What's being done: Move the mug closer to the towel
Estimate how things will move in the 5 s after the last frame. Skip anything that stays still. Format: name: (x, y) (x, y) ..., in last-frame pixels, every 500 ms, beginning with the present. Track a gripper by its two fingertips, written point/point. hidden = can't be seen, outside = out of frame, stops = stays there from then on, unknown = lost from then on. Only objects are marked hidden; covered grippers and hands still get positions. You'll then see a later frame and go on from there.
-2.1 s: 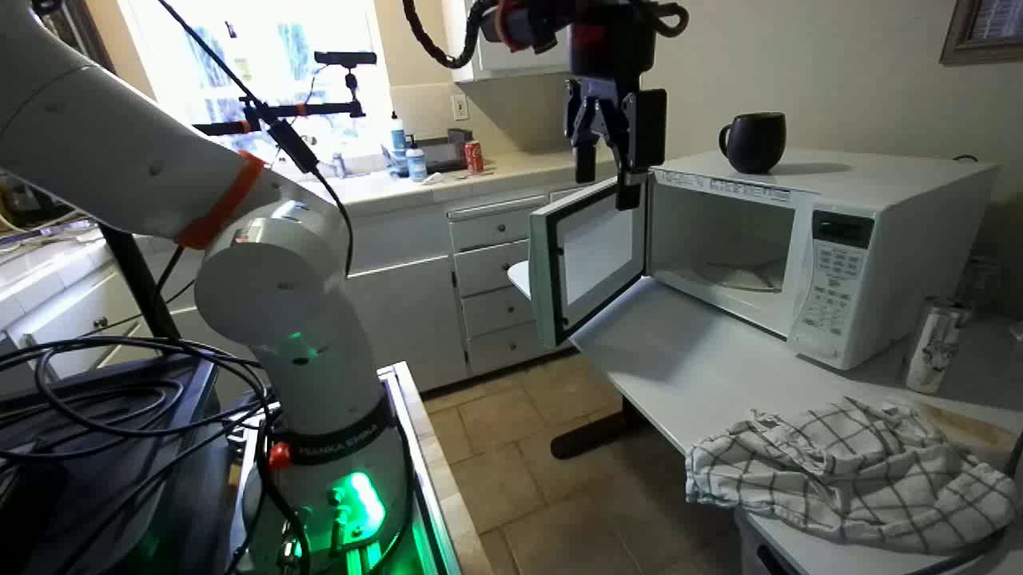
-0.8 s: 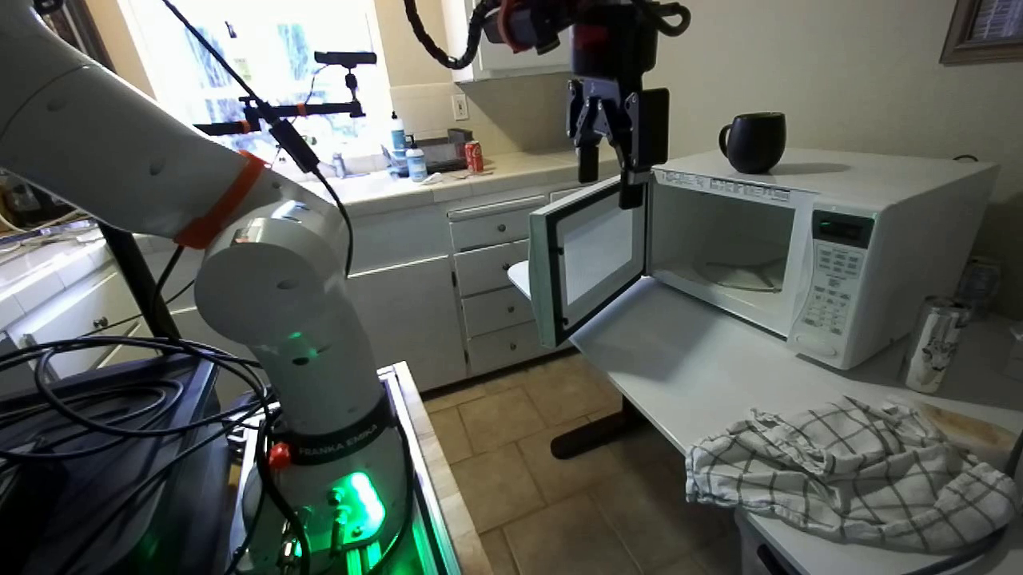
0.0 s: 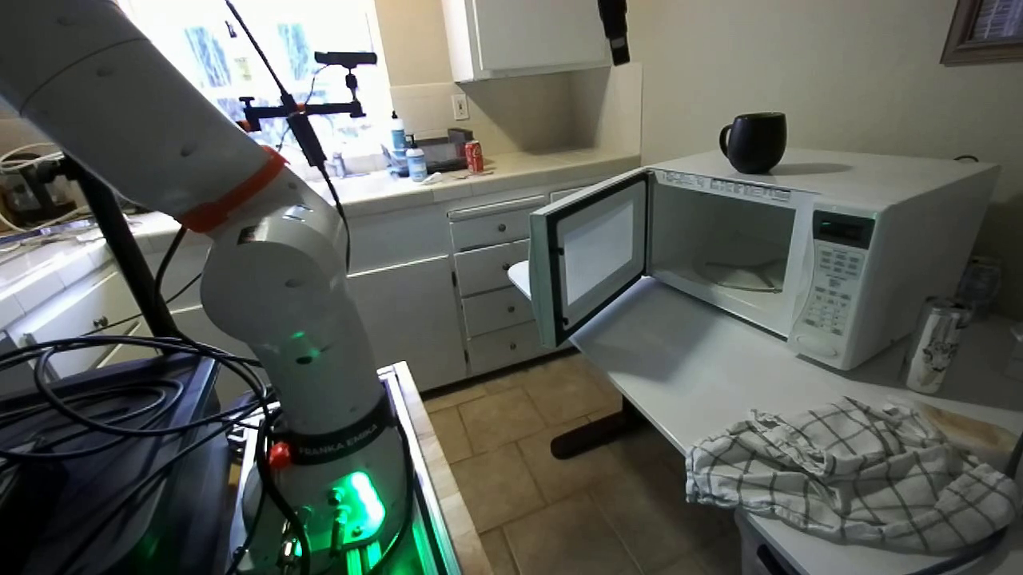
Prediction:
gripper: (625, 63)/(622, 44) (638, 18)/outside (645, 18)/outside (662, 25)/outside (665, 54)/(684, 18) (696, 95)/(720, 59) (686, 91)/(710, 59) (699, 109)/(726, 79) (700, 117)/(727, 89) (711, 134)/(734, 108) (715, 137)/(731, 112)

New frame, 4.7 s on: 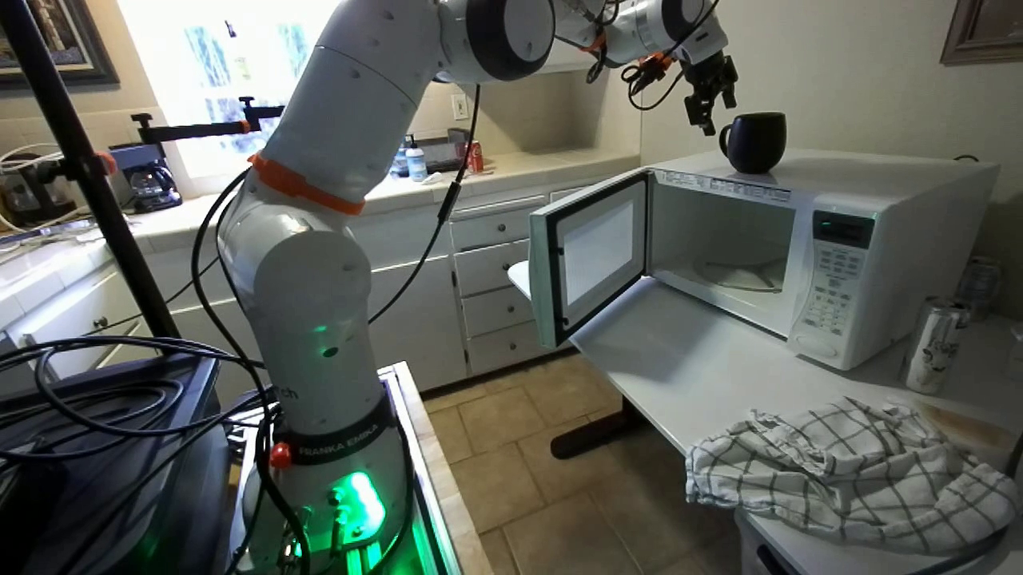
gripper: (713, 134)/(732, 108) (716, 142)/(732, 117) (718, 145)/(734, 121) (717, 146)/(737, 124) (714, 151)/(737, 132) (713, 149)/(735, 131) (711, 145)/(733, 129) (709, 144)/(730, 128) (717, 143)/(731, 125) (717, 144)/(732, 126) (722, 152)/(736, 135)

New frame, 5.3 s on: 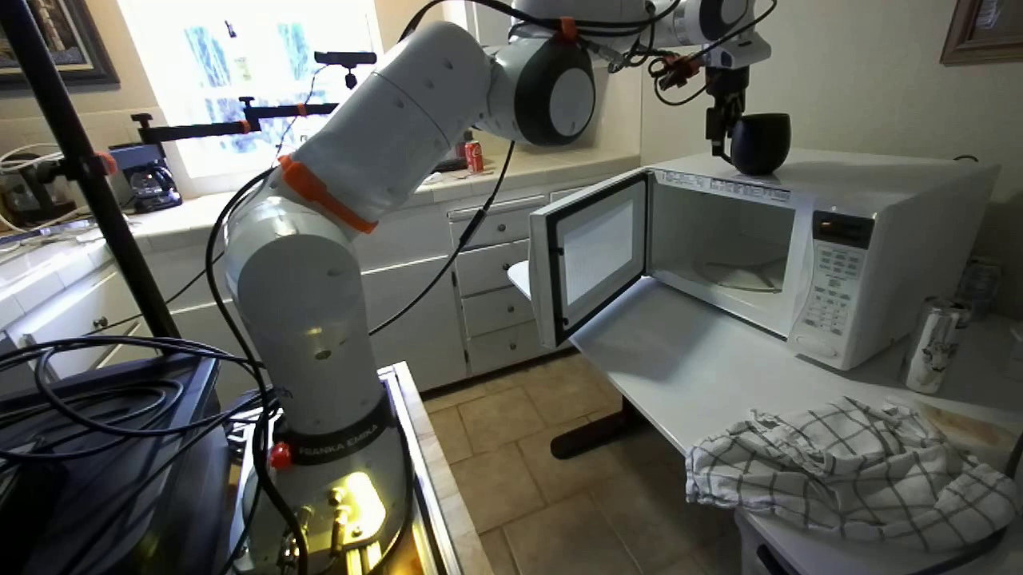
black mug: (758, 144) (758, 144) (758, 144) (758, 143) (759, 141) (766, 132) (774, 120) (798, 111) (825, 102) (802, 101) (783, 97)
gripper: (721, 155)/(734, 138) (720, 157)/(730, 143) (725, 156)/(734, 144) (724, 156)/(730, 147) (728, 153)/(729, 152) (732, 153)/(733, 152) (741, 136)/(742, 135) (765, 128)/(766, 126) (788, 114)/(791, 113) (771, 108)/(774, 106) (751, 104)/(754, 102)

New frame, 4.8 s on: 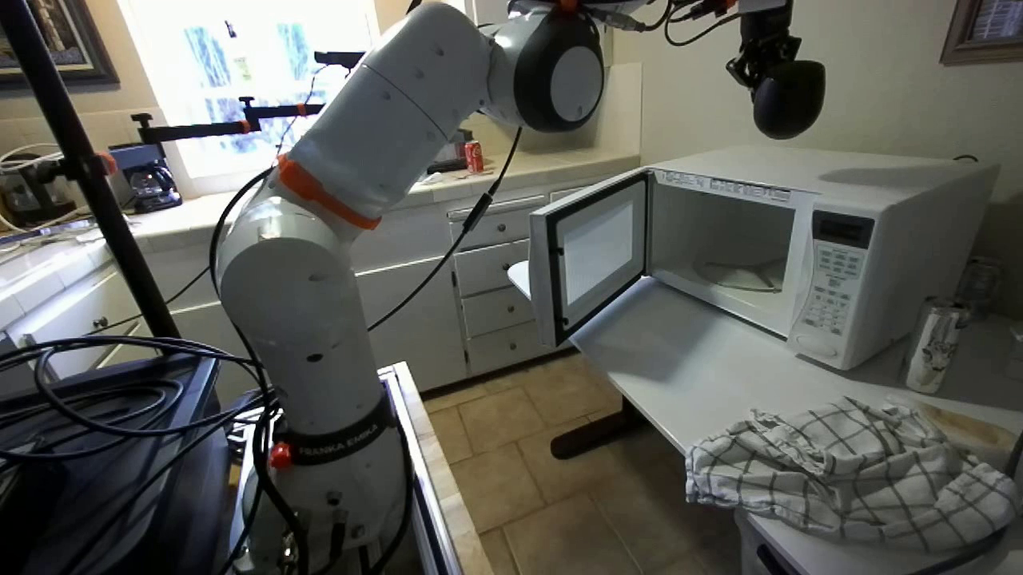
black mug: (788, 97) (774, 97) (786, 109) (859, 96) (892, 99) (850, 124) (828, 136) (800, 181) (768, 247) (737, 310) (739, 321)
gripper: (760, 103)/(764, 102) (748, 102)/(751, 101) (758, 113)/(761, 112) (822, 104)/(825, 103) (844, 115)/(848, 114) (806, 136)/(810, 135) (775, 148)/(779, 148) (788, 181)/(792, 181) (744, 258)/(747, 257) (695, 308)/(698, 307) (699, 319)/(701, 317)

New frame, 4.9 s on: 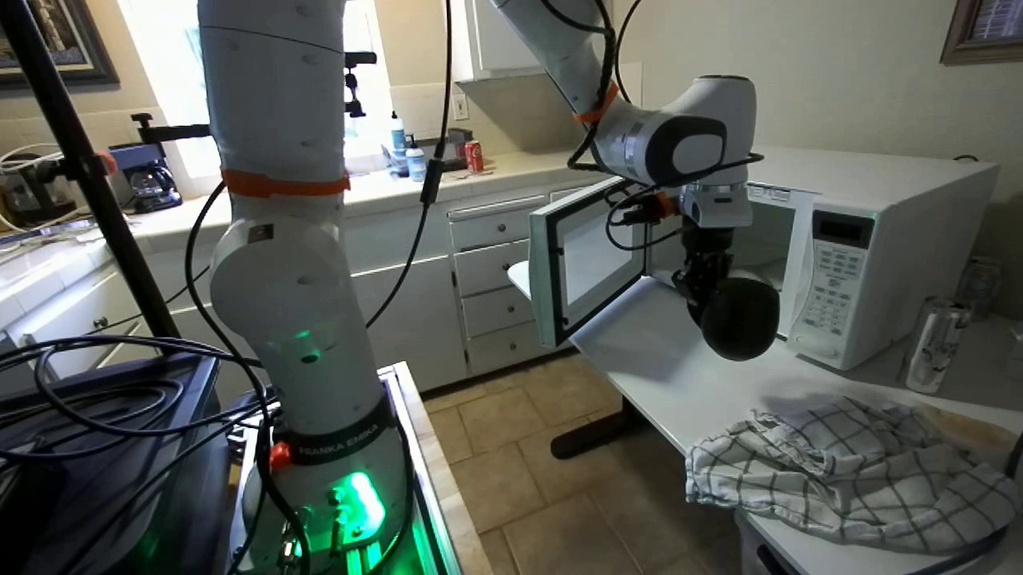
black mug: (739, 318) (740, 340) (760, 357) (784, 378) (810, 394) (829, 405) (841, 415) (831, 411) stops
white checkered towel: (849, 474) (849, 474) (849, 475) (850, 476) (853, 481) (859, 490) (864, 500) stops
gripper: (698, 316)/(700, 315) (700, 337)/(702, 335) (723, 347)/(725, 346) (743, 366)/(745, 364) (766, 379)/(769, 378) (783, 385)/(787, 383) (792, 406)/(796, 404) (781, 397)/(784, 395) (770, 397)/(776, 395) (768, 398)/(797, 384) (771, 374)/(811, 351)

